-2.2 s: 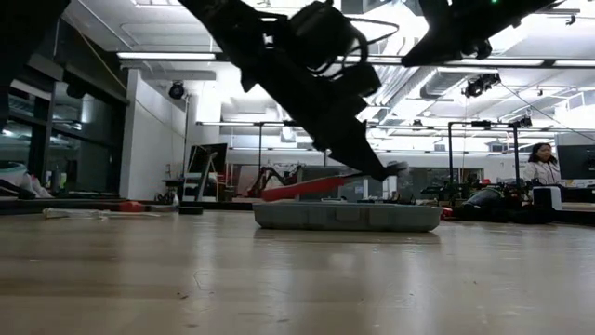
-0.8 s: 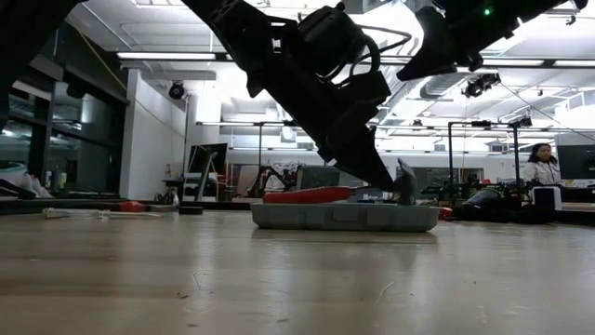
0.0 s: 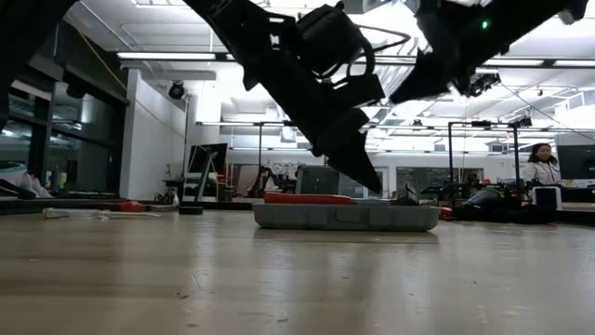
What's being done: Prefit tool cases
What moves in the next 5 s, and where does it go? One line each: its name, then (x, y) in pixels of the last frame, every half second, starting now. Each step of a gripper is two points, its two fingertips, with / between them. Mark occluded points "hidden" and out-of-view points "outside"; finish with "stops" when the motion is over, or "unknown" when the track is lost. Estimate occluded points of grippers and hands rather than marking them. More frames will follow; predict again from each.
red-handled hammer: (341, 198) (341, 198) (339, 194) (335, 191) (327, 197) (326, 198) (324, 198) (319, 199) stops
gray plastic tool case: (346, 216) (346, 216) (341, 215) (335, 215) (324, 213) (322, 213) stops
robot's left gripper: (378, 185)/(380, 186) (322, 175)/(323, 176) (323, 198)/(323, 199) (320, 172)/(320, 173) (329, 165)/(330, 165) (321, 205)/(322, 206) (317, 206)/(318, 207) (311, 222)/(312, 223) (317, 191)/(318, 192) (309, 188)/(311, 188) (304, 214)/(307, 214)
robot's right gripper: (393, 100)/(393, 100) (392, 178)/(392, 178) (397, 210)/(397, 210) (384, 206)/(384, 206) (366, 200)/(366, 200) (358, 196)/(358, 196) (361, 201)/(361, 201) (354, 192)/(354, 192) (357, 175)/(357, 175) (360, 178)/(360, 178) (361, 179)/(361, 179)

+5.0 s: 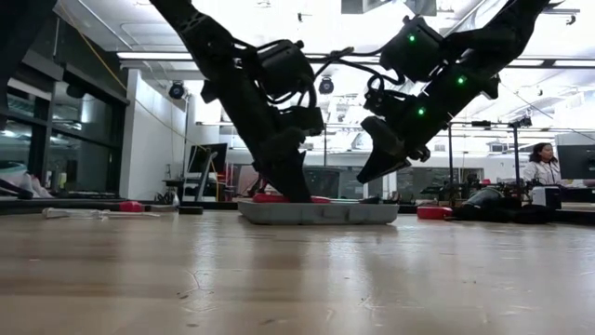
gray plastic tool case: (318, 212) (317, 212) (318, 212) (320, 212) (322, 212) (323, 212) (321, 212) (320, 212) (322, 213) (305, 213) (300, 213)
robot's left gripper: (304, 214)/(307, 214) (305, 209)/(307, 210) (306, 192)/(308, 193) (306, 182)/(306, 182) (309, 187)/(309, 187) (325, 215)/(325, 215) (324, 223)/(324, 223) (322, 225)/(322, 225) (325, 226)/(325, 226) (325, 226)/(325, 226) (334, 166)/(334, 166)
robot's right gripper: (361, 179)/(361, 179) (362, 180)/(362, 180) (362, 180)/(362, 180) (362, 181)/(362, 181) (378, 196)/(378, 196) (377, 195)/(377, 195) (381, 201)/(381, 201) (371, 190)/(371, 190) (366, 187)/(366, 187) (359, 223)/(359, 223) (354, 221)/(354, 221)

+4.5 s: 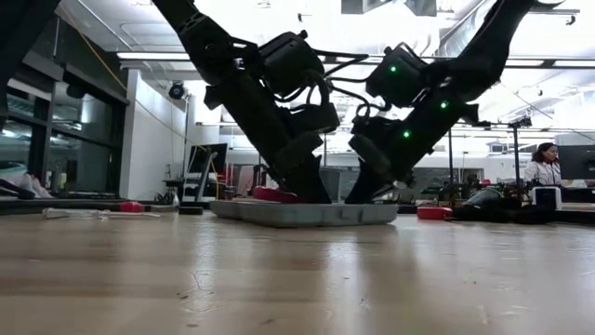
robot's left gripper: (325, 226)/(325, 226) (334, 166)/(334, 166) (320, 234)/(320, 234) (327, 231)/(327, 231) (334, 197)/(334, 197) (333, 200)/(333, 200) (293, 182)/(293, 182) (284, 218)/(284, 218) (283, 189)/(283, 189) (204, 181)/(204, 181) (103, 203)/(103, 204)
robot's right gripper: (359, 223)/(359, 223) (354, 221)/(354, 221) (355, 221)/(355, 221) (355, 218)/(355, 218) (369, 204)/(369, 204) (371, 196)/(371, 196) (361, 192)/(361, 192) (350, 208)/(350, 208) (346, 196)/(346, 196) (345, 176)/(345, 176) (347, 179)/(347, 179)

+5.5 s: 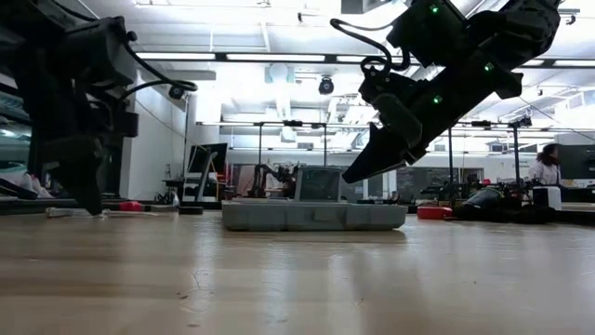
clear-handled screwdriver: (103, 213) (105, 213) (106, 213) (119, 213) (135, 212) (152, 212) (108, 214) stops
robot's left gripper: (100, 208)/(100, 212) (111, 200)/(112, 205) (90, 219)/(94, 224) (100, 228)/(101, 229) (134, 211)/(135, 210) (199, 148)/(199, 147) (206, 183)/(206, 183) (143, 197)/(143, 197) (110, 215)/(110, 215) (147, 195)/(147, 195) (154, 209)/(154, 209)
robot's right gripper: (347, 179)/(347, 179) (347, 179)/(347, 179) (347, 179)/(347, 179) (348, 179)/(348, 179) (348, 158)/(348, 158) (359, 139)/(359, 139) (361, 142)/(361, 142) (365, 146)/(365, 146) (369, 151)/(369, 151) stops

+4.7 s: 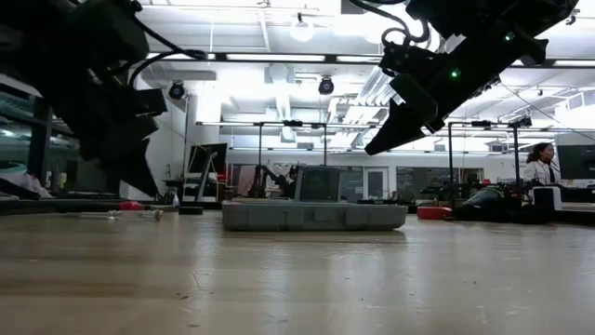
clear-handled screwdriver: (113, 215) (108, 215) (96, 217) (74, 215) (78, 215) (82, 215) (86, 215) (86, 215) (91, 215) (104, 215) (138, 198)
robot's left gripper: (157, 194)/(157, 194) (142, 219)/(142, 219) (108, 227)/(108, 227) (58, 230)/(58, 230) (19, 208)/(19, 208) (62, 194)/(63, 194) (66, 193)/(80, 195) (56, 214)/(77, 218) (67, 225)/(84, 227) (94, 227)/(96, 226) (145, 201)/(146, 200)

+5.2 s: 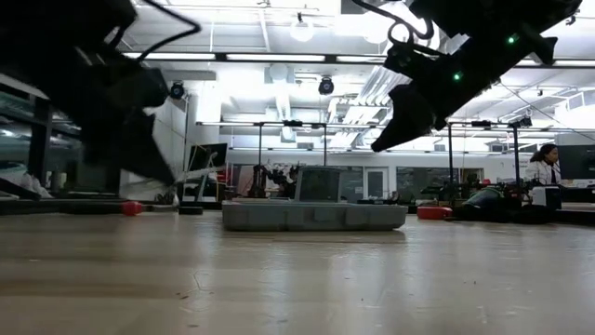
clear-handled screwdriver: (175, 181) (226, 190) (277, 199) (279, 202) hidden hidden hidden hidden hidden hidden hidden
robot's left gripper: (171, 183)/(172, 182) (234, 161)/(235, 160) (276, 208)/(277, 208) (274, 205)/(278, 206) (272, 162)/(276, 161) (231, 154)/(236, 151) (231, 154)/(236, 151) (233, 160)/(238, 158) (261, 215)/(267, 214) (265, 210)/(270, 210) (272, 183)/(278, 180)
robot's right gripper: (375, 148)/(375, 148) (373, 123)/(373, 123) (372, 124)/(372, 124) (372, 124)/(372, 124) (357, 128)/(357, 128) (308, 173)/(308, 173) (301, 210)/(301, 210) (303, 214)/(303, 214) (305, 216)/(305, 216) (305, 209)/(305, 209) (305, 181)/(305, 181)

